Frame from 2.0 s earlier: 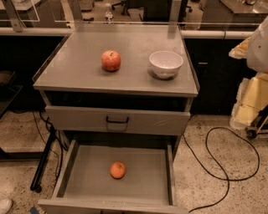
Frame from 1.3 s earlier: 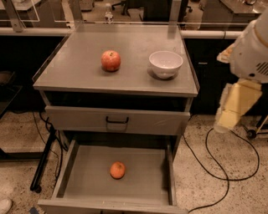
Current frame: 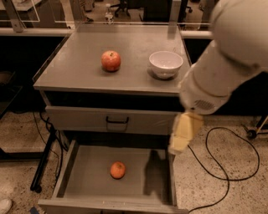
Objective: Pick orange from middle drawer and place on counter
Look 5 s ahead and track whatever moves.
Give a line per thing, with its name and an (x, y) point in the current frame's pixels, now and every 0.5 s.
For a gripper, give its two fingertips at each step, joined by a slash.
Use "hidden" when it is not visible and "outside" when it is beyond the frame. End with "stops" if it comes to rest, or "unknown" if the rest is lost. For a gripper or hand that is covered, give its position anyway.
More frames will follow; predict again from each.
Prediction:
robot gripper with yellow fingers: (174, 152)/(179, 86) (154, 156)/(160, 98) (143, 161)/(150, 109) (137, 167)/(145, 119) (130, 171)/(139, 126) (124, 176)/(134, 133) (119, 185)/(130, 140) (115, 190)/(126, 147) (111, 196)/(124, 152) (107, 196)/(119, 155) (104, 191)/(115, 154)

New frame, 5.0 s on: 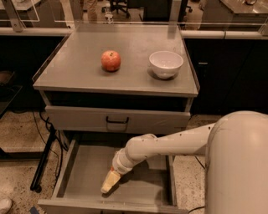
robot gripper with yellow fingers: (104, 191)/(115, 154) (106, 191)/(117, 153) (112, 187)/(124, 151) (114, 187)/(127, 153) (114, 187)/(127, 154) (112, 188)/(125, 155) (112, 185)/(123, 157) (113, 179)/(121, 161) (113, 179)/(121, 161) (112, 180)/(120, 162) (111, 181)/(119, 161)

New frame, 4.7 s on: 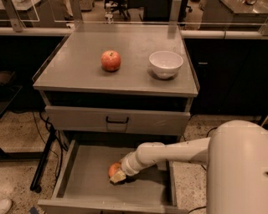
orange: (116, 171) (115, 171) (114, 169) (112, 165) (108, 158) (104, 151) (96, 142) (90, 136) (87, 132) (82, 124) (80, 120)
robot gripper with yellow fingers: (112, 181)/(119, 162) (110, 182)/(118, 161) (109, 180)/(117, 159) (107, 176)/(115, 155) (104, 170)/(112, 148) (99, 164)/(107, 141) (91, 155)/(98, 131) (86, 150)/(93, 124) (83, 145)/(89, 120) (78, 138)/(84, 111) (77, 134)/(82, 107)

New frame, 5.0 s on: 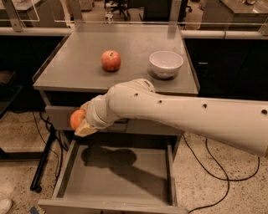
orange: (80, 120) (73, 107) (69, 99) (67, 91) (63, 75) (64, 71) (67, 69) stops
robot gripper with yellow fingers: (77, 134)/(82, 107) (69, 121)/(74, 93) (66, 114)/(70, 85) (64, 106)/(68, 76) (60, 90)/(64, 61) (62, 86)/(66, 57) (64, 83)/(68, 55) (66, 82)/(69, 56) (65, 82)/(68, 57) stops

